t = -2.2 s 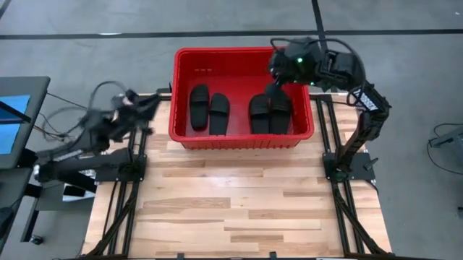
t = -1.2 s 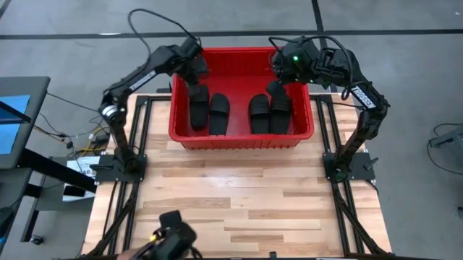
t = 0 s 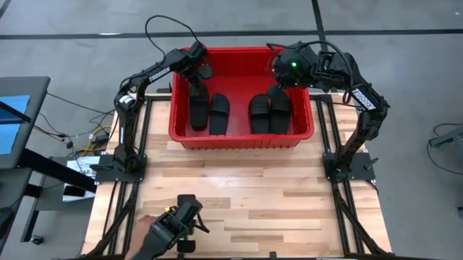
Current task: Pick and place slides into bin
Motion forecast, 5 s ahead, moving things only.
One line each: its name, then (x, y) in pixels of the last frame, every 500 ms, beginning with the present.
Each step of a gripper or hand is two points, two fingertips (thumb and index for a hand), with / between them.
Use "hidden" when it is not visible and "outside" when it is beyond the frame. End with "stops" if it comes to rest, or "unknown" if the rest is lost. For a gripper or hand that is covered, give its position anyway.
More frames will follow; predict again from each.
black slide sandal: (199, 107) (199, 107) (199, 107) (198, 108) (197, 109) (197, 111) (198, 117) stops
human hand: (159, 231)/(159, 218) (161, 234)/(162, 222) (162, 240)/(164, 228) (163, 243)/(165, 231) (159, 234)/(162, 223) (159, 240)/(161, 229) (163, 247)/(166, 236) (161, 247)/(164, 237) (171, 245)/(177, 235) (178, 246)/(186, 236) (182, 250)/(188, 240)
robot's left gripper: (201, 81)/(201, 85) (205, 85)/(205, 89) (201, 93)/(201, 96) (200, 95)/(200, 98) (200, 81)/(200, 85) (199, 88)/(199, 92) (200, 97)/(200, 101) (198, 96)/(198, 99) (210, 82)/(210, 86) (217, 85)/(217, 89) (219, 92)/(219, 95)

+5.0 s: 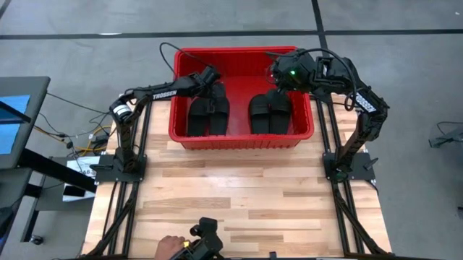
robot's left gripper: (219, 92)/(219, 95) (217, 97)/(217, 101) (216, 99)/(216, 102) (218, 77)/(219, 81) (181, 58)/(183, 62) (160, 100)/(162, 103) (169, 126)/(170, 129) (163, 132)/(164, 136) (162, 128)/(163, 132) (162, 129)/(163, 132) (167, 143)/(166, 147)
robot's right gripper: (273, 77)/(273, 77) (273, 78)/(273, 78) (273, 78)/(273, 78) (275, 76)/(275, 76) (265, 78)/(265, 78) (266, 97)/(266, 97) (283, 138)/(283, 138) (273, 180)/(273, 180) (293, 200)/(293, 200) (313, 189)/(313, 189) (312, 191)/(312, 191)

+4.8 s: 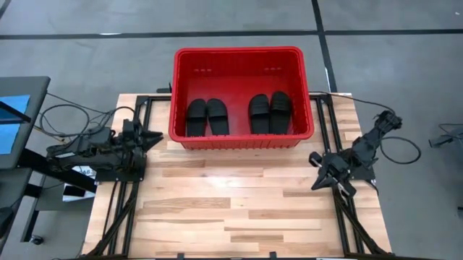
robot's left gripper: (164, 133)/(164, 136) (174, 153)/(172, 157) (170, 177)/(167, 181) (175, 173)/(173, 177) stops

